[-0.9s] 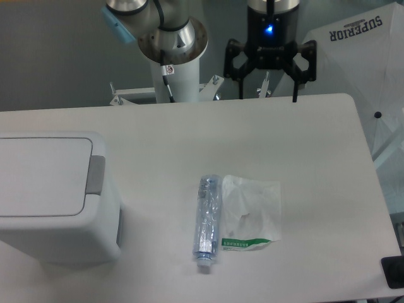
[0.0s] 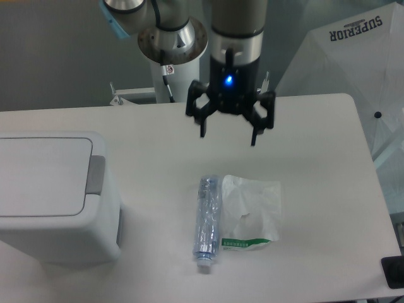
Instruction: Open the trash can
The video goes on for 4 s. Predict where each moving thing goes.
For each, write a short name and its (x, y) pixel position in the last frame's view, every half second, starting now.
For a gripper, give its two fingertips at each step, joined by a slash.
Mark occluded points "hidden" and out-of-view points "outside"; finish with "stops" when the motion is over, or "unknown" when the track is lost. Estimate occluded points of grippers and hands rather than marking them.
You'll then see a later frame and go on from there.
gripper: (252, 144)/(206, 135) (207, 181)/(159, 179) (163, 184)/(113, 180) (155, 185)/(105, 180) (152, 185)/(103, 180) (150, 186)/(101, 181) (149, 186)/(100, 181) (150, 185)/(102, 180) (156, 182)/(104, 177)

